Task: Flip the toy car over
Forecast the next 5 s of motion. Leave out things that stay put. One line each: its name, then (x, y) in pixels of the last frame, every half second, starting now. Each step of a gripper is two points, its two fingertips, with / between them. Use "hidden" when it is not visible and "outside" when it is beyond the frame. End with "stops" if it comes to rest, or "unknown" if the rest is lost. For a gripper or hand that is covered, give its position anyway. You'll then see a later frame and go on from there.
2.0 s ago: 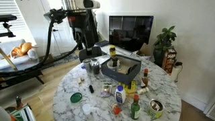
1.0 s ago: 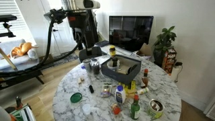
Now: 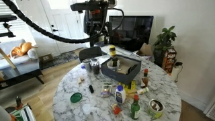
gripper: (106, 44)/(93, 43) (106, 43)/(93, 42) (95, 49)/(83, 48) (84, 62)/(72, 61) (84, 63)/(73, 62) (86, 75)/(75, 75) (87, 82)/(76, 82) (88, 82)/(78, 83) (91, 84)/(81, 85) (93, 84)/(83, 86) (94, 85)/(84, 87)

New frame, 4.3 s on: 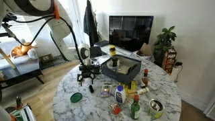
small dark toy car: (91, 89) (91, 89) (91, 89) (91, 89) (91, 89) (93, 87) (94, 82) (92, 79) (89, 79) (88, 81) (88, 80)
gripper: (92, 84)/(82, 86) (94, 85)/(84, 87) (94, 85)/(84, 88) (93, 87)/(87, 88) (92, 87)/(89, 88) (95, 84)/(92, 85) (95, 79)/(92, 80) (92, 76)/(89, 77) (90, 76)/(87, 77) (88, 78)/(85, 79) (89, 77)/(86, 78)

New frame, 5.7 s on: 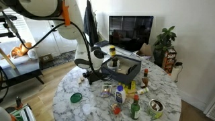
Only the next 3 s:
small dark toy car: (90, 81) (91, 81) (90, 84) (90, 87) (90, 90) stops
gripper: (90, 78)/(87, 78) (92, 79)/(89, 80) (93, 88)/(89, 89) (93, 90)/(88, 91) (95, 85)/(84, 86) (91, 77)/(80, 74) (89, 70)/(79, 66)

